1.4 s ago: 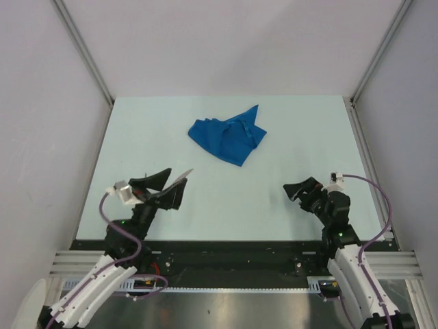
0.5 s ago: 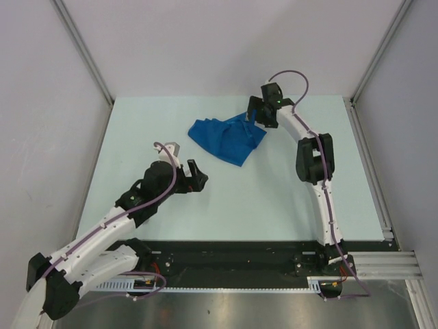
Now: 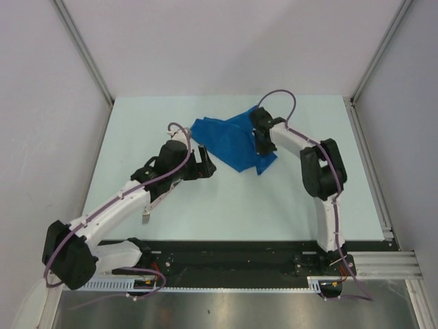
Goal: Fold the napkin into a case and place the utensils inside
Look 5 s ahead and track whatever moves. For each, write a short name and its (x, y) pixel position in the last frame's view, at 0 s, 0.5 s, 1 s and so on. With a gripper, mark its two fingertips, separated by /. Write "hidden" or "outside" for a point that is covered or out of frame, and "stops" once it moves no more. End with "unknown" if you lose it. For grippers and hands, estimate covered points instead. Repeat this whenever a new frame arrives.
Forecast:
blue cloth napkin: (233, 141) (236, 150) (239, 159) (238, 169) (244, 183) (246, 194) (247, 195) (247, 195) (247, 194) (251, 188) (255, 175)
robot's left gripper: (194, 169)/(214, 167) (208, 161)/(226, 158) (209, 149)/(220, 143) (207, 161)/(219, 155) (222, 161)/(232, 159) (256, 169)/(263, 169) (254, 171)/(267, 171) (266, 173)/(278, 173) (270, 174)/(270, 174) (248, 138)/(248, 138) (191, 163)/(191, 163)
robot's right gripper: (264, 155)/(264, 155) (258, 190)/(279, 193) (234, 138)/(250, 140) (241, 166)/(241, 166) (260, 192)/(272, 194) (268, 173)/(277, 179) (269, 180)/(270, 180) (271, 185)/(271, 185) (271, 185)/(271, 185) (287, 178)/(287, 178) (318, 164)/(318, 164)

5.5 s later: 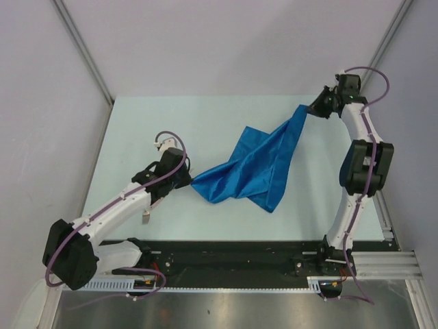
blue cloth napkin: (257, 167) (255, 165) (254, 165) (255, 164) (260, 170) (265, 175) (265, 175) (264, 170) (265, 181) (266, 190) (269, 181)
robot's left gripper: (189, 176)/(189, 176) (198, 179)/(198, 179) (202, 178)/(202, 178) (194, 176)/(194, 176) (190, 190)/(190, 190) (186, 205)/(198, 201) (200, 203)/(200, 203) (185, 143)/(185, 143) (200, 115)/(200, 115) (221, 128)/(223, 127) (213, 128)/(222, 124)
robot's right gripper: (306, 111)/(306, 111) (285, 167)/(304, 174) (269, 201)/(289, 199) (302, 180)/(302, 180) (315, 198)/(315, 198) (314, 200)/(314, 200) (312, 197)/(312, 197) (355, 166)/(355, 166) (359, 146)/(359, 146) (325, 136)/(326, 136) (314, 122)/(327, 135)

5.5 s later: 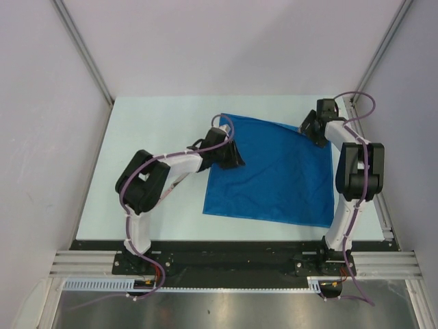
robot's left gripper: (238, 165)/(244, 163) (234, 178)/(240, 176) (217, 185)/(230, 182) (211, 198)/(225, 195) (210, 197)/(223, 194) (203, 201)/(216, 198) (202, 204)/(214, 200) (196, 210)/(208, 207) (200, 211)/(207, 209) (204, 211)/(204, 211) (208, 156)/(208, 156)
robot's right gripper: (301, 134)/(315, 143) (310, 125)/(324, 133) (320, 144)/(336, 156) (333, 204)/(342, 220) (328, 216)/(334, 228) (330, 222)/(330, 222) (326, 217)/(326, 217) (327, 215)/(327, 215) (327, 213)/(327, 213) (327, 210)/(327, 210) (345, 156)/(345, 156)

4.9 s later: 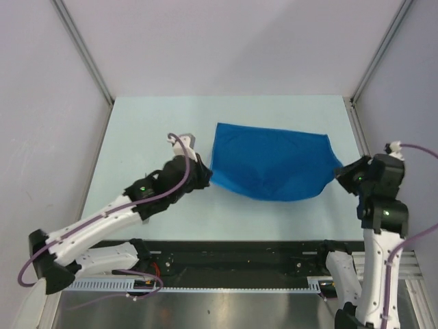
blue cloth napkin: (273, 162) (271, 174) (268, 186) (267, 182) (267, 171) (267, 180) (268, 182) (269, 184) stops
robot's left gripper: (211, 171)/(211, 171) (169, 120)/(169, 120) (209, 113)/(209, 113) (225, 110)/(225, 110) (215, 132)/(215, 132) (209, 168)/(209, 168) (204, 184)/(204, 184) (205, 186)/(205, 186) (205, 191)/(205, 191) (204, 192)/(204, 192) (203, 194)/(203, 194)
robot's right gripper: (336, 170)/(336, 170) (364, 150)/(364, 150) (335, 136)/(335, 136) (324, 126)/(324, 126) (323, 150)/(323, 150) (326, 195)/(326, 195) (325, 206)/(325, 206) (326, 213)/(326, 213) (326, 213)/(326, 213) (327, 214)/(327, 214) (325, 219)/(325, 219)

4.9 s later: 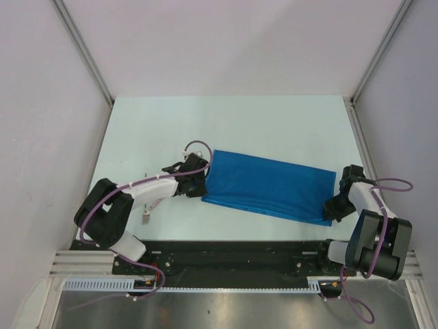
blue cloth napkin: (270, 187) (270, 187) (270, 187) (270, 187) (270, 187) (270, 187) (270, 187) (268, 186) (266, 186) (265, 188) (260, 186)
robot's left gripper: (203, 194)/(203, 194) (203, 196)/(203, 196) (197, 194)/(205, 193) (214, 194)/(216, 194) (211, 191)/(220, 190) (217, 186)/(225, 187) (218, 189)/(227, 191) (218, 189)/(226, 191) (218, 190)/(227, 192) (221, 192)/(230, 194) (221, 193)/(229, 193)
robot's right gripper: (325, 219)/(325, 219) (325, 219)/(325, 219) (327, 212)/(334, 225) (315, 218)/(318, 221) (320, 194)/(330, 209) (329, 189)/(340, 201) (326, 191)/(336, 199) (324, 188)/(328, 190) (325, 188)/(325, 188) (325, 192)/(325, 192) (305, 179)/(305, 179)

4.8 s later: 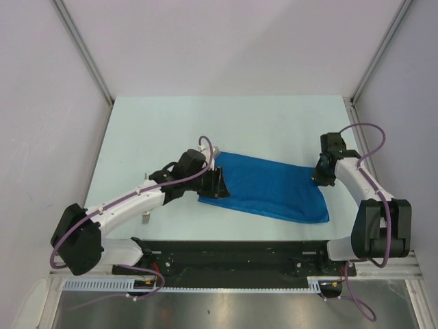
blue cloth napkin: (265, 187) (251, 184) (241, 182) (238, 182) (235, 182) stops
robot's left gripper: (221, 194)/(230, 194) (213, 190)/(221, 190) (195, 186)/(203, 184) (191, 188)/(198, 186) (190, 189)/(198, 187) (191, 189)/(198, 187) (191, 191)/(199, 189) (204, 195)/(211, 194) (201, 195)/(208, 194) (191, 188)/(199, 186) (192, 191)/(203, 189)
robot's right gripper: (317, 184)/(317, 184) (277, 175)/(277, 175) (244, 167)/(244, 167) (231, 164)/(231, 164) (222, 164)/(222, 164) (217, 168)/(217, 168) (222, 166)/(233, 168) (242, 176)/(253, 178) (238, 175)/(242, 175) (212, 187)/(213, 187) (228, 173)/(242, 174)

